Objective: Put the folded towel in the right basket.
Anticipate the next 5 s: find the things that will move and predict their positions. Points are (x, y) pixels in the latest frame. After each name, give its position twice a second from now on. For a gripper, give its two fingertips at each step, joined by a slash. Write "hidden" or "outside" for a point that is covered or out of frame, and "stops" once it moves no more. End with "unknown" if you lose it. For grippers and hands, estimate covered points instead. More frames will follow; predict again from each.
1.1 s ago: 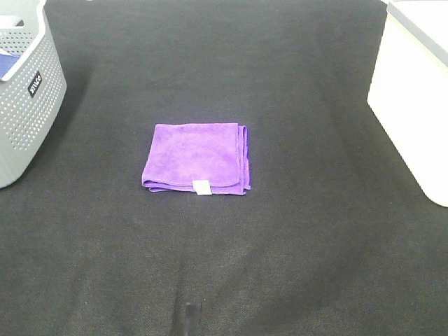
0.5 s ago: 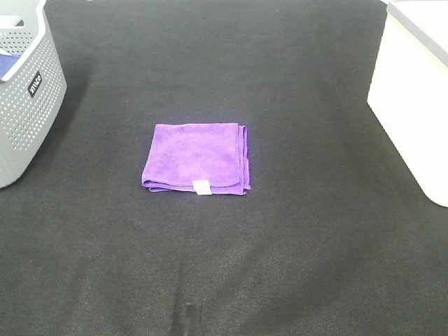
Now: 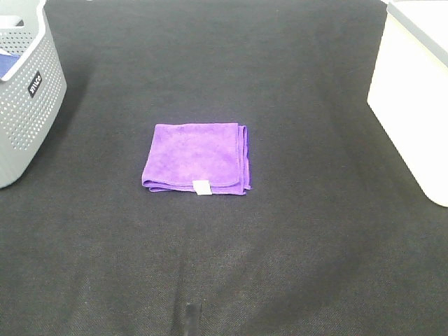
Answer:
black robot gripper: outside outside outside outside outside outside outside (295, 46)/(357, 77) (263, 91)/(316, 114) (231, 135)/(274, 152) (191, 147)/(223, 153)

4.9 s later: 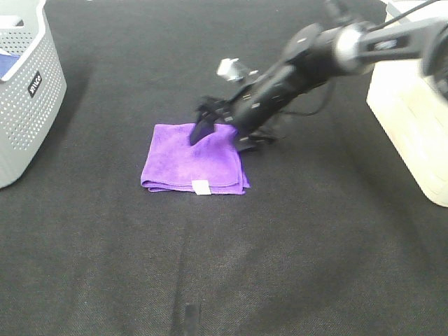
folded purple towel: (195, 159) (196, 141) (254, 40) hidden hidden hidden hidden hidden hidden hidden hidden
black robot gripper: (191, 144)/(228, 151) (191, 163)/(196, 160) outside outside outside outside outside outside outside outside outside

